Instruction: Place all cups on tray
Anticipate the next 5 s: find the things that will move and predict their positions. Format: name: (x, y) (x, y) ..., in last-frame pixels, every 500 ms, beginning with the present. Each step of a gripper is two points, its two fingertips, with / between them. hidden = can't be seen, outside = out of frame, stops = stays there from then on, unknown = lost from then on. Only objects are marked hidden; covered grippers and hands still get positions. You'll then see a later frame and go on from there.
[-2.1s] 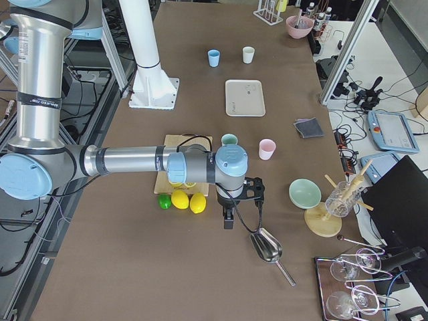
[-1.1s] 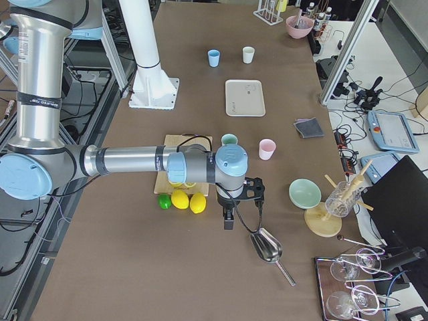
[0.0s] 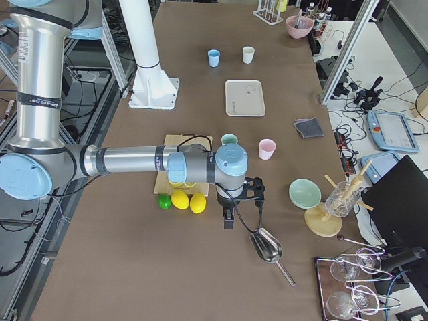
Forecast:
robot's left gripper: outside outside outside outside outside outside/(250, 1) (258, 3)/(254, 10) (257, 9)/(255, 15) stops
robot's right gripper: (227, 202)/(228, 225) (227, 202)/(228, 225) (227, 202)/(227, 226) (227, 202)/(227, 226) (229, 199)/(230, 223) (235, 190)/(237, 213) (243, 171)/(245, 192) (245, 153)/(248, 172) (241, 139)/(242, 156) (236, 134)/(236, 150) (231, 139)/(231, 154)

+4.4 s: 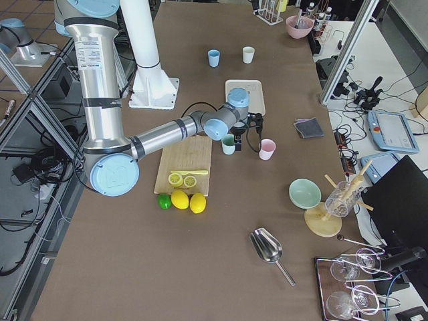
green cup: (229, 144) (229, 144) (229, 144) (230, 141) (235, 122) (240, 104) (242, 98) stops
robot's left gripper: (257, 9)/(256, 14) (257, 9)/(256, 14) (257, 9)/(256, 14) (257, 9)/(256, 14) (257, 9)/(256, 15) (258, 9)/(256, 14) (258, 9)/(256, 15) (258, 10)/(256, 16) (256, 16)/(255, 21) (248, 25)/(248, 29) (229, 36)/(228, 40)
robot's right gripper: (238, 134)/(238, 150) (232, 137)/(233, 153) (229, 141)/(229, 155) (227, 147)/(227, 148) (234, 132)/(234, 132) (242, 109)/(242, 110) (242, 101)/(242, 101) (241, 101)/(241, 102) (242, 97)/(242, 103) (252, 88)/(251, 102) (267, 96)/(267, 110)

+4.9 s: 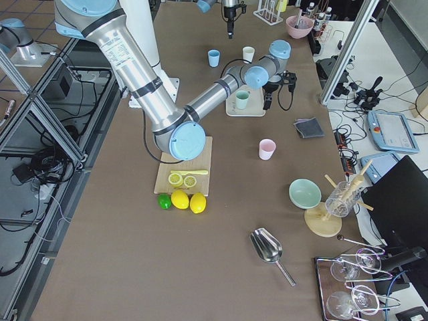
pink cup: (267, 149) (267, 149) (267, 149) (267, 149) (267, 149) (267, 149) (266, 150) (266, 150) (267, 142) (268, 135) (270, 125)
blue cup: (213, 58) (213, 58) (213, 58) (214, 58) (215, 58) (219, 56) (228, 52) (236, 48) (237, 52) (238, 57) (238, 66)
robot's left gripper: (232, 34)/(231, 38) (220, 43)/(219, 47) (219, 45)/(217, 49) (217, 49)/(215, 54) (215, 53)/(214, 56) (219, 51)/(219, 51) (230, 48)/(230, 48) (236, 42)/(236, 42) (237, 42)/(237, 42) (240, 48)/(240, 48) (237, 63)/(237, 63)
robot's right gripper: (265, 94)/(264, 108) (276, 104)/(277, 119) (279, 117)/(280, 133) (280, 123)/(281, 140) (277, 131)/(279, 147) (273, 137)/(274, 153) (269, 141)/(271, 157) (268, 150)/(270, 165) (265, 152)/(266, 159) (267, 144)/(267, 145) (272, 126)/(272, 127)

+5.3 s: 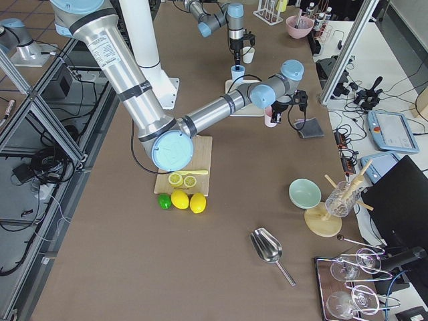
pink cup: (272, 117) (266, 106) (260, 99) (253, 95) (255, 97) (257, 99) stops
blue cup: (237, 74) hidden hidden (235, 83) (235, 83) (235, 83) (235, 83) hidden hidden hidden (235, 83)
robot's left gripper: (237, 72)/(237, 72) (235, 76)/(235, 77) (245, 60)/(245, 66) (257, 34)/(256, 40) (259, 22)/(257, 28) (255, 23)/(254, 29) (251, 33)/(250, 39) (251, 39)/(250, 45) (248, 46)/(247, 52) (249, 52)/(249, 52) (255, 54)/(255, 55)
robot's right gripper: (272, 119)/(272, 119) (267, 108)/(267, 108) (257, 100)/(257, 100) (253, 98)/(252, 98) (256, 101)/(256, 102) (257, 98)/(256, 103) (266, 86)/(263, 99) (271, 86)/(268, 100) (274, 90)/(271, 105) (276, 94)/(274, 110) (273, 116)/(272, 132)

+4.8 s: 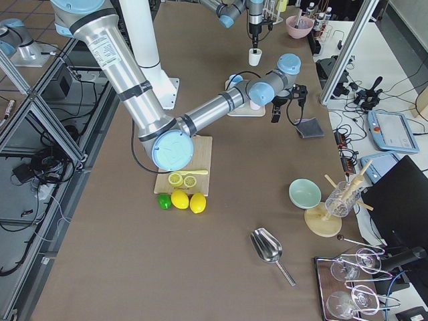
cream cup: (255, 57) (254, 65) (252, 73) (251, 80) stops
robot's left gripper: (254, 53)/(254, 53) (251, 61)/(251, 62) (248, 71)/(248, 71) (250, 75)/(250, 75) (249, 77)/(249, 79) (252, 62)/(252, 69) (263, 38)/(262, 46) (263, 18)/(262, 26) outside/(254, 2) outside outside
robot's right gripper: (275, 105)/(273, 121) (271, 127)/(271, 144) (275, 137)/(276, 155) (277, 153)/(278, 171) (272, 164)/(275, 184) (255, 189)/(257, 211) (231, 213)/(233, 238) (224, 219)/(225, 244) (233, 215)/(235, 240) (238, 209)/(241, 234) (241, 206)/(245, 230)

